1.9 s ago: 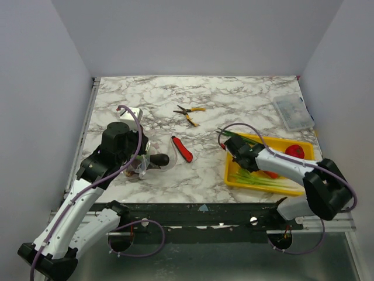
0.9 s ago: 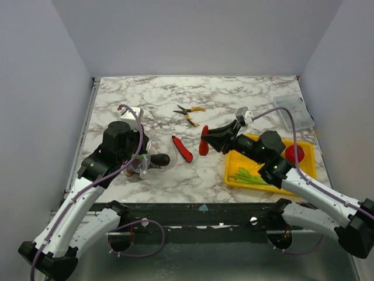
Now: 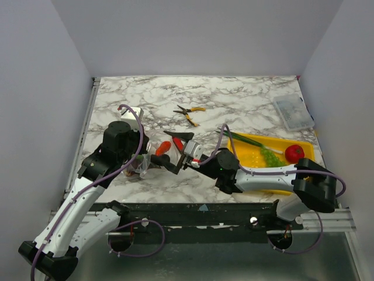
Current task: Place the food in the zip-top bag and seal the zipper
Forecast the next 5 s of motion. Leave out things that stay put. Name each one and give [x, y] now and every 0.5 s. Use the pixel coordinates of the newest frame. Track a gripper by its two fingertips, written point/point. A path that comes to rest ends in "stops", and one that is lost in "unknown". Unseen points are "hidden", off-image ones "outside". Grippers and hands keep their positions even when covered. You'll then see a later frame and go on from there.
orange carrot: [163, 148] [150, 155] stops
bunch of green grapes: [273, 160] [273, 160] hidden [273, 160] [273, 160] [273, 160] [273, 160] [273, 160] [275, 156] [256, 141] [210, 139]
robot's right gripper: [153, 153]/[164, 132] [158, 147]/[171, 125] [175, 142]/[194, 126] [250, 120]/[269, 128] [272, 145]/[282, 164] [276, 149]/[283, 168] [274, 155]/[283, 172] [275, 157]/[278, 166] [280, 160]/[281, 164] [269, 138]/[272, 141] [211, 132]/[213, 131]

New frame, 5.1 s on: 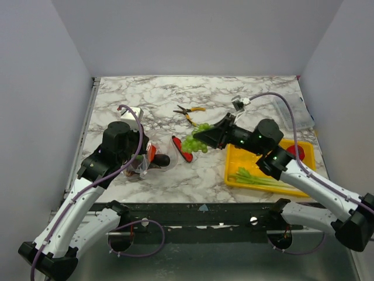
clear zip-top bag: [150, 156] [150, 156] [149, 156] [148, 157] [147, 156] [147, 156] [143, 156] [141, 156] [139, 154] [141, 159] [144, 160]
bunch of green grapes: [196, 139] [157, 151] [154, 156] [155, 152] [154, 152] [154, 152] [144, 154] [140, 157] [138, 155] [141, 160] [142, 165]
dark eggplant: [158, 160] [158, 160] [158, 160] [162, 158] [162, 158] [162, 158] [153, 158] [148, 162] [146, 161] [148, 164] [147, 161]
robot's left gripper: [148, 138]/[148, 138] [148, 138]/[148, 138] [148, 138]/[148, 138] [148, 138]/[148, 138] [147, 138]/[147, 138] [147, 138]/[147, 138] [147, 139]/[147, 139] [140, 142]/[140, 142] [129, 136]/[129, 136] [134, 138]/[134, 138] [140, 142]/[140, 142]
robot's right gripper: [195, 134]/[196, 132] [159, 143]/[163, 141] [151, 141]/[167, 134] [153, 141]/[172, 132] [168, 146]/[186, 143] [168, 151]/[179, 149] [163, 146]/[163, 146] [155, 145]/[155, 145] [148, 137]/[148, 137] [149, 141]/[149, 141] [145, 138]/[147, 138]

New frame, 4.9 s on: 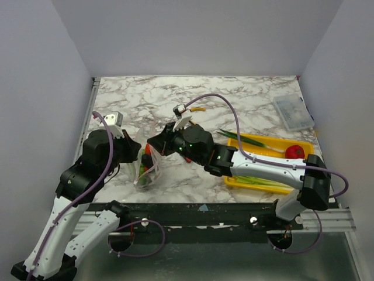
clear zip-top bag: [144, 159] [143, 161] [143, 163] [149, 166] [151, 167] [151, 167] [153, 167] [165, 166] [172, 164] [174, 163] [173, 160]
orange carrot: [147, 156] hidden hidden [154, 168] [156, 169] [156, 170] [157, 169] [164, 166] [167, 166] [167, 164] [166, 162]
bunch of green grapes: [142, 166] [141, 164] [142, 163] [149, 162] [150, 162] [150, 162] [150, 162] [152, 166] [155, 165] [158, 164] [157, 160]
dark eggplant: [147, 161] hidden hidden [160, 173] [162, 175] [162, 175] [163, 175] [174, 171] [180, 169] [181, 167] [180, 164]
robot's left gripper: [140, 144]/[140, 144] [134, 140]/[134, 140] [130, 142]/[130, 142] [148, 148]/[148, 148] [151, 149]/[151, 149] [151, 150]/[151, 150] [151, 150]/[152, 150] [130, 148]/[149, 158] [155, 163]/[166, 179] [163, 168]/[175, 184] [168, 171]/[172, 176]
robot's right gripper: [148, 140]/[148, 140] [131, 145]/[146, 139] [142, 169]/[161, 158] [175, 140]/[189, 124] [178, 150]/[180, 132] [172, 153]/[170, 139] [168, 144]/[168, 144] [191, 141]/[191, 141] [198, 140]/[198, 140] [197, 139]/[197, 139] [196, 137]/[196, 137]

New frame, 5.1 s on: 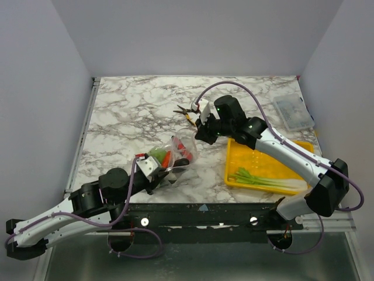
clear zip-top bag: [172, 159] [173, 157] [171, 157] [169, 157] [169, 157] [169, 157] [169, 156] [165, 156] [163, 156] [164, 155] [166, 152]
bunch of green grapes: [157, 159] [156, 159] [155, 159] [155, 159] [155, 159] [155, 157] [155, 156] [151, 156] [149, 155] [151, 153] [151, 150]
dark eggplant: [179, 163] [179, 163] hidden hidden hidden hidden hidden hidden [171, 158] [171, 156] [171, 154]
robot's left gripper: [169, 171]/[169, 171] [168, 169]/[168, 169] [167, 168]/[167, 168] [167, 168]/[167, 168] [167, 169]/[167, 169] [167, 169]/[167, 169] [168, 168]/[169, 169] [160, 166]/[160, 166] [159, 163]/[159, 163] [156, 161]/[156, 161] [153, 159]/[153, 159]
robot's right gripper: [195, 136]/[195, 136] [206, 135]/[216, 120] [169, 174]/[165, 154] [165, 177]/[161, 164] [164, 171]/[162, 164] [164, 167]/[164, 167] [162, 167]/[162, 167] [161, 162]/[161, 162] [172, 147]/[172, 147] [185, 135]/[185, 135] [196, 121]/[196, 121]

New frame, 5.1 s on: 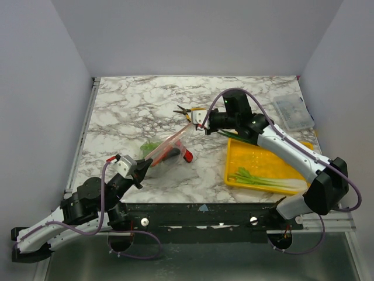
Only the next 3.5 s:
clear zip-top bag: [167, 152] [167, 152] [168, 151] [155, 142] [126, 133] [136, 111] [148, 117] [160, 114]
orange carrot: [161, 156] [161, 156] [162, 155] [155, 139] hidden [130, 109] hidden [153, 109]
bunch of green grapes: [151, 150] [151, 150] [151, 149] [141, 152] hidden [126, 118] [130, 119] [142, 118]
dark eggplant: [171, 153] [170, 153] [172, 153] [162, 137] hidden [137, 95] hidden [161, 102]
robot's left gripper: [152, 159]/[152, 159] [151, 158]/[151, 158] [154, 155]/[154, 155] [135, 128]/[135, 128] [113, 101]/[113, 101] [143, 92]/[143, 92] [151, 95]/[166, 98] [132, 84]/[156, 85]
robot's right gripper: [195, 121]/[195, 121] [199, 121]/[200, 107] [208, 140]/[221, 123] [224, 146]/[239, 134] [228, 147]/[243, 137] [229, 147]/[244, 137] [231, 144]/[247, 136] [256, 126]/[272, 132]

